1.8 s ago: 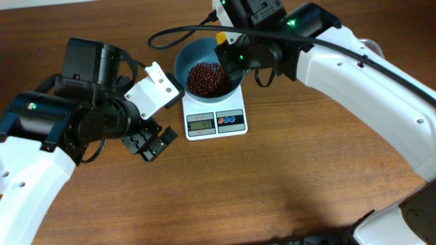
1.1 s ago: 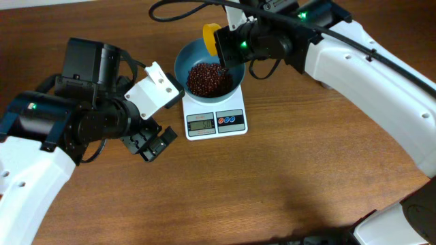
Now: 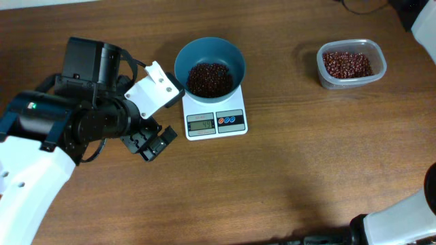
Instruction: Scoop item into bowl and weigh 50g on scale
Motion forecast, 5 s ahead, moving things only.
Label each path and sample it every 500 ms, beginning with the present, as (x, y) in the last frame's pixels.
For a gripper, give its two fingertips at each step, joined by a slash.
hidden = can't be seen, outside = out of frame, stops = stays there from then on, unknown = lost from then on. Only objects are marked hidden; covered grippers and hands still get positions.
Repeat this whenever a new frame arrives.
yellow measuring scoop: hidden (363, 44) (368, 72) (362, 58) (355, 49) (346, 45) (289, 35) (235, 29) (238, 41) (235, 37) (234, 35)
robot's right gripper: outside (367, 46)/(367, 46) (378, 58)/(378, 58) (364, 56)/(365, 57) (341, 63)/(341, 63) (354, 51)/(354, 51) (271, 7)/(271, 7) (236, 32)/(237, 32) (238, 44)/(238, 44) (233, 43)/(233, 43) (231, 44)/(231, 44)

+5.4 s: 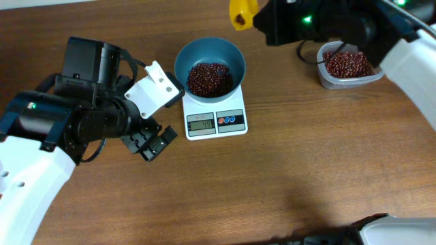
yellow measuring scoop: (253, 16) (230, 46) (234, 44) (257, 40) (279, 35) (315, 37) (371, 49) hidden (332, 90) (319, 113) (312, 131)
robot's right gripper: (252, 24)/(252, 24) (228, 49)/(228, 49) (235, 50)/(235, 50) (227, 46)/(227, 46) (233, 37)/(233, 37) (326, 34)/(326, 35) (352, 50)/(353, 50) (393, 40)/(393, 40) outside (307, 123)/(308, 124) (301, 129)/(320, 157)

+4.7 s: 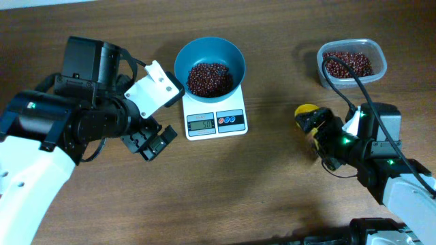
robot's left gripper: (145, 100)/(175, 135) (145, 100)/(175, 135) (145, 100)/(175, 135) (145, 100)/(175, 135) (145, 100)/(175, 135) (145, 100)/(175, 135) (145, 100)/(175, 135) (145, 100)/(175, 135) (117, 138)/(161, 164) (54, 190)/(118, 216) outside
robot's right gripper: (300, 122)/(310, 138) (321, 125)/(349, 155) (346, 74)/(395, 77) (330, 117)/(376, 110) (320, 118)/(365, 108) (309, 119)/(352, 106) stops

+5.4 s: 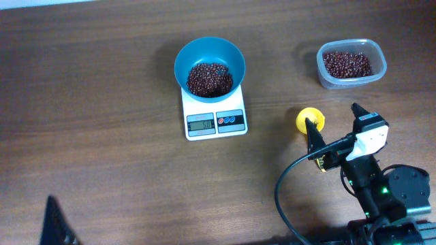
robot's left gripper: outside/(43, 219) (38, 146)/(93, 134) (57, 151)/(106, 142) (60, 143)/(110, 137) (61, 144)/(111, 137) (75, 140)/(124, 138) stops

